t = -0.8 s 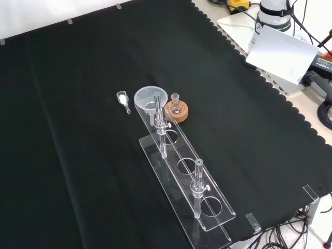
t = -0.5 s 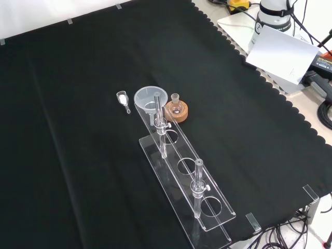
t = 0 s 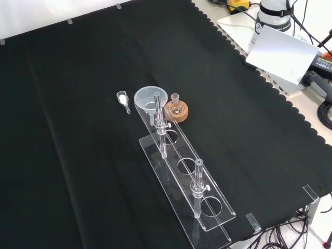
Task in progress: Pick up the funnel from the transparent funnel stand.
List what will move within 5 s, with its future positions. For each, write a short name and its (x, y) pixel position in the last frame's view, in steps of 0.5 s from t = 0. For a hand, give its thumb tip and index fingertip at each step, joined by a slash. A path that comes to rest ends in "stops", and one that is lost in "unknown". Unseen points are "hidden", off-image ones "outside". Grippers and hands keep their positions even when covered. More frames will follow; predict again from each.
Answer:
five-fingered robot hand: outside outside outside (150, 27)/(111, 25) (159, 45)/(116, 42) (179, 61)/(128, 59) (182, 76)/(126, 74) (180, 86)/(123, 85) (182, 94)/(126, 94) (185, 99)/(129, 101) (184, 101)/(129, 105)

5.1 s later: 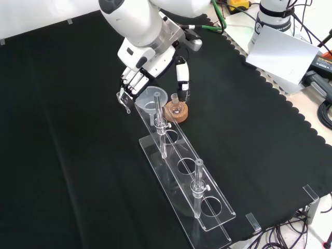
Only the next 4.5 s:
translucent plastic funnel: (151, 101) (151, 101) (151, 101) (151, 101) (151, 101) (151, 101) (152, 99) (154, 90) (156, 71) (163, 55)
five-fingered robot hand: (184, 102)/(129, 106) (184, 104)/(129, 108) (181, 105)/(128, 111) (179, 106)/(126, 113) (176, 107)/(124, 114) (174, 106)/(126, 114) (173, 103)/(130, 110) (175, 95)/(131, 96) (177, 78)/(132, 78) (184, 63)/(140, 59)

